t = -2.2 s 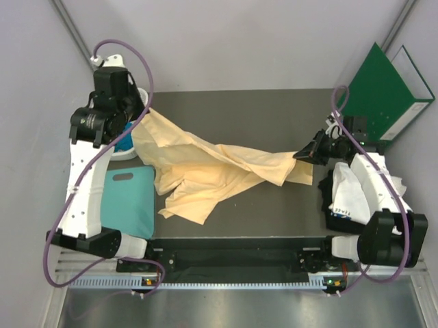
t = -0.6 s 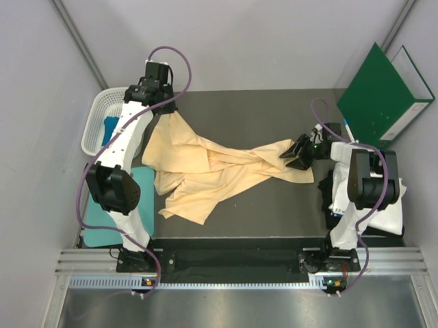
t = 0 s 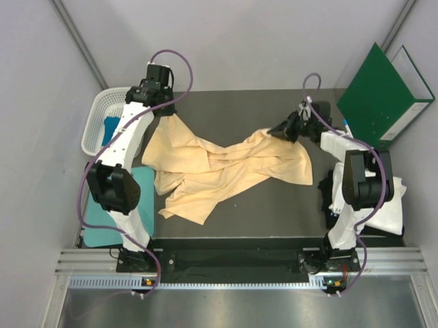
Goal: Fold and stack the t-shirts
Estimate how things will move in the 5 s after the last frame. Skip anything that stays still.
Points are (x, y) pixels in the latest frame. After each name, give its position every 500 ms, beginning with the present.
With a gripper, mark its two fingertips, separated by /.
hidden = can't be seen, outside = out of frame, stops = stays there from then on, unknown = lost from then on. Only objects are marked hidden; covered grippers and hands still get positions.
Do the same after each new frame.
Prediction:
pale yellow t-shirt: (216, 165) (221, 162) (221, 162) (221, 162) (221, 161) (222, 159) (224, 154) (227, 156) (234, 168) (236, 170) (236, 166)
robot's left gripper: (169, 114)/(169, 114) (171, 115)/(171, 115) (174, 116)/(174, 116) (171, 116)/(171, 116) (170, 115)/(170, 115) (164, 94)/(164, 94) (97, 43)/(97, 43) (74, 75)/(74, 75) (150, 52)/(150, 52) (174, 93)/(174, 93) (168, 78)/(168, 78)
robot's right gripper: (269, 133)/(269, 133) (277, 108)/(286, 123) (288, 119)/(297, 135) (292, 121)/(297, 133) (292, 127)/(292, 127) (308, 71)/(308, 72) (377, 69)/(377, 69) (422, 119)/(423, 119) (345, 99)/(345, 99) (308, 108)/(308, 108) (314, 96)/(314, 96)

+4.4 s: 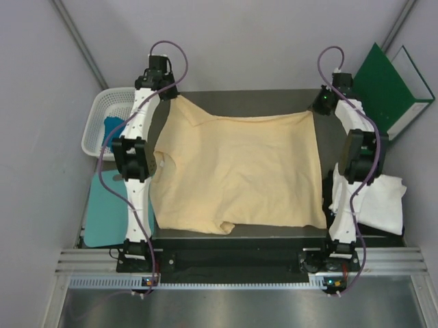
robot's left gripper: (175, 96)/(175, 96) (167, 78)/(167, 78) (174, 92)/(174, 92) (176, 104)/(176, 104) (177, 113)/(177, 113) (174, 146)/(174, 146) (157, 181)/(177, 170) (152, 155)/(173, 146) (163, 149)/(172, 145) (168, 145)/(168, 145) (162, 119)/(162, 119)
robot's right gripper: (310, 108)/(310, 109) (312, 96)/(313, 96) (309, 109)/(309, 110) (308, 128)/(308, 128) (307, 146)/(311, 149) (300, 142)/(317, 152) (299, 142)/(317, 152) (299, 142)/(317, 152) (299, 142)/(317, 152) (299, 142)/(317, 152) (301, 145)/(314, 152)

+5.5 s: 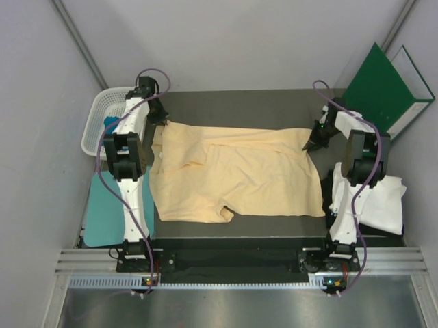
pale yellow t-shirt: (234, 173) (233, 170) (235, 159) (235, 159) (235, 159) (235, 159) (235, 159) (235, 159) (235, 156) (234, 153) (233, 149)
robot's left gripper: (166, 125)/(166, 125) (164, 117)/(164, 117) (159, 117)/(172, 107) (162, 108)/(180, 97) (185, 160)/(206, 156) (189, 183)/(210, 186) (182, 195)/(203, 198) (182, 195)/(203, 199) (191, 199)/(210, 206) (206, 202)/(207, 202) (202, 178)/(202, 178)
robot's right gripper: (304, 151)/(304, 151) (305, 148)/(306, 148) (308, 133)/(311, 134) (312, 131)/(332, 141) (304, 162)/(322, 173) (300, 181)/(315, 194) (304, 187)/(313, 202) (311, 189)/(312, 190) (315, 171)/(315, 171) (313, 159)/(313, 159) (311, 155)/(311, 155)

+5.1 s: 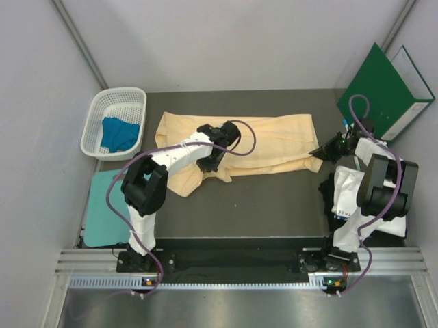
robot's left gripper: (202, 171)/(202, 171) (199, 168)/(199, 168) (193, 188)/(193, 188) (198, 169)/(198, 169) (177, 141)/(199, 146) (189, 194)/(210, 190) (189, 198)/(208, 189) (191, 199)/(202, 183) (190, 190)/(190, 190) (173, 167)/(173, 167) (167, 154)/(183, 139)
robot's right gripper: (311, 154)/(311, 154) (310, 148)/(310, 148) (307, 160)/(307, 161) (306, 162)/(307, 162) (306, 158)/(306, 159) (304, 160)/(305, 161) (301, 163)/(302, 163) (301, 162)/(301, 162) (301, 161)/(301, 162) (300, 162)/(300, 162) (296, 165)/(297, 166)

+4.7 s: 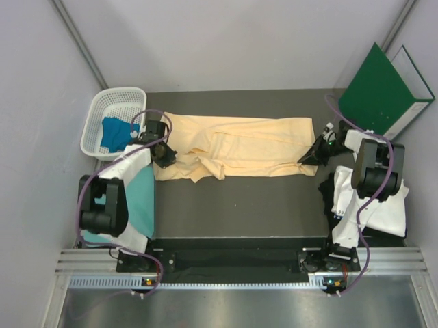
pale yellow t-shirt: (233, 147) (233, 147) (233, 146) (233, 146) (234, 148) (234, 154) (234, 157) (234, 152) (234, 149) stops
robot's left gripper: (174, 162)/(174, 162) (169, 157)/(183, 144) (190, 187)/(197, 178) (198, 176)/(198, 176) (189, 164)/(189, 164) (178, 192)/(178, 192) (174, 175)/(174, 175) (174, 150)/(174, 150) (178, 136)/(178, 136) (184, 116)/(184, 116) (184, 109)/(184, 109)
robot's right gripper: (298, 162)/(299, 163) (296, 165)/(297, 166) (296, 165)/(297, 166) (296, 165)/(297, 166) (298, 164)/(299, 165) (300, 193)/(301, 194) (304, 181)/(305, 182) (305, 162)/(306, 163) (302, 157)/(303, 158) (301, 151)/(303, 152) (301, 146)/(307, 151)

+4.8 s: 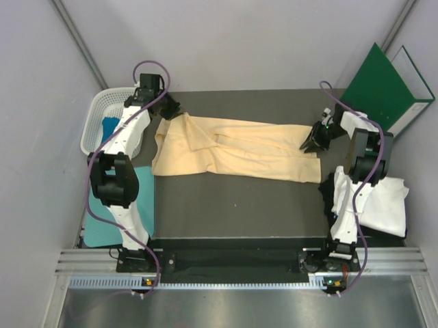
robot's left gripper: (184, 111)/(184, 111) (186, 106)/(186, 106) (183, 122)/(195, 107) (191, 141)/(201, 130) (193, 141)/(201, 133) (198, 140)/(199, 139) (199, 134)/(199, 134) (196, 114)/(206, 105) (190, 149)/(201, 138) (200, 141)/(203, 137) (204, 123)/(204, 123)
robot's right gripper: (300, 149)/(304, 152) (298, 141)/(313, 151) (298, 144)/(315, 155) (297, 143)/(314, 153) (297, 143)/(314, 154) stops

